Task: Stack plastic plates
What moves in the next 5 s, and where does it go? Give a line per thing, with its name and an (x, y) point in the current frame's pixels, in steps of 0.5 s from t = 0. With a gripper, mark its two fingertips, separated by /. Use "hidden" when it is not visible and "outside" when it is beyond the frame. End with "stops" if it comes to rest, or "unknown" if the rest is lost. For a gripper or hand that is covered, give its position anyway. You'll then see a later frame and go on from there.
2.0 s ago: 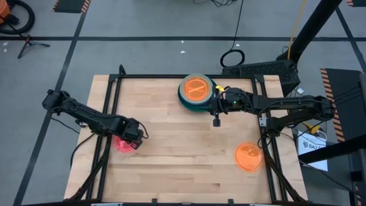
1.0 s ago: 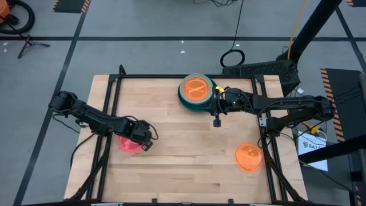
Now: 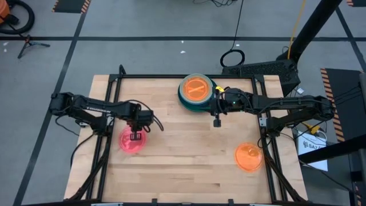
pink plastic plate: (133, 140) (133, 140) (133, 140) (134, 140) (137, 140) (140, 140) (145, 140) (150, 138) (157, 135) stops
robot's left gripper: (140, 126)/(140, 128) (139, 124)/(140, 128) (139, 123)/(139, 129) (138, 124)/(138, 130) (140, 125)/(140, 131) (144, 128)/(144, 130) (146, 127)/(146, 128) (154, 120)/(154, 121) (168, 100)/(168, 101) (157, 130)/(157, 131) (149, 135)/(148, 136)
robot's right gripper: (199, 109)/(199, 107) (199, 109)/(199, 108) (199, 109)/(199, 108) (199, 109)/(199, 108) (199, 109)/(199, 108) (199, 109)/(199, 108) (199, 109)/(199, 108) (202, 110)/(202, 109) (209, 112)/(209, 110) (199, 110)/(199, 109) (177, 121)/(178, 118)

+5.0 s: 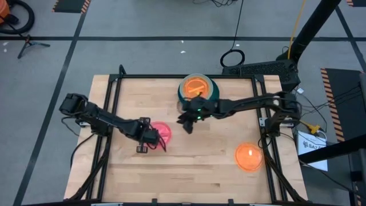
pink plastic plate: (157, 135) (157, 135) (157, 135) (157, 135) (157, 135) (157, 135) (156, 136) (154, 137) (154, 137) (158, 133) (165, 124)
robot's left gripper: (149, 135)/(148, 136) (149, 124)/(150, 125) (134, 99)/(134, 100) (131, 96)/(132, 98) stops
robot's right gripper: (177, 121)/(178, 118) (172, 127)/(175, 125) (160, 131)/(164, 129) (169, 131)/(172, 129) (168, 132)/(172, 131) (166, 131)/(170, 129) (168, 131)/(169, 130) (166, 130)/(166, 130) (166, 129)/(166, 129) (166, 124)/(166, 124) (175, 114)/(175, 114)

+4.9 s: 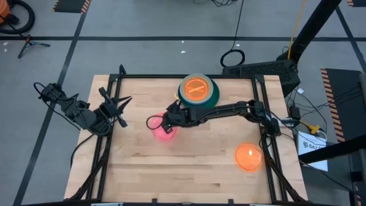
pink plastic plate: (164, 126) (170, 113) (184, 101) (191, 90) (195, 88) stops
robot's right gripper: (173, 117)/(173, 117) (181, 103)/(181, 103) (191, 91)/(191, 91) (199, 81)/(199, 81) (206, 78)/(206, 78) (206, 80)/(208, 79) (204, 85)/(209, 83) (198, 111)/(203, 108) (207, 152)/(212, 150) (227, 163)/(232, 160) (234, 161)/(239, 158)

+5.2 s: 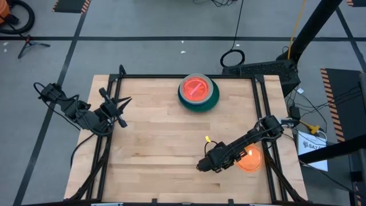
orange plastic plate: (249, 157) (249, 157) (248, 157) (236, 142) (223, 128) (212, 114) (205, 105) (199, 95) (195, 89) stops
robot's left gripper: (131, 97)/(132, 98) (131, 97)/(132, 98) (131, 97)/(132, 98) (131, 97)/(132, 98) (131, 97)/(132, 98) (131, 97)/(132, 98) (131, 97)/(132, 98) (131, 97)/(132, 98) (131, 97)/(132, 98) (135, 102)/(135, 103) (140, 111)/(140, 112)
robot's right gripper: (233, 161)/(237, 159) (235, 161)/(239, 158) (235, 160)/(237, 159) (234, 157)/(234, 157) (221, 144)/(221, 144) (207, 122)/(207, 122) (201, 102)/(201, 102) (200, 96)/(200, 95) (198, 102)/(199, 98) (179, 114)/(179, 113) (190, 120)/(190, 120)

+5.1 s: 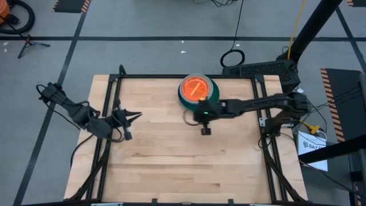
robot's left gripper: (142, 113)/(142, 114) (152, 122)/(152, 123) (164, 122)/(164, 123) (157, 121)/(156, 123) (144, 121)/(144, 123) (133, 116)/(133, 117) (139, 118)/(138, 119) (143, 122)/(143, 123) stops
robot's right gripper: (193, 120)/(193, 120) (211, 117)/(211, 117) (222, 112)/(222, 112) (225, 114)/(225, 114) (226, 115)/(226, 115) stops

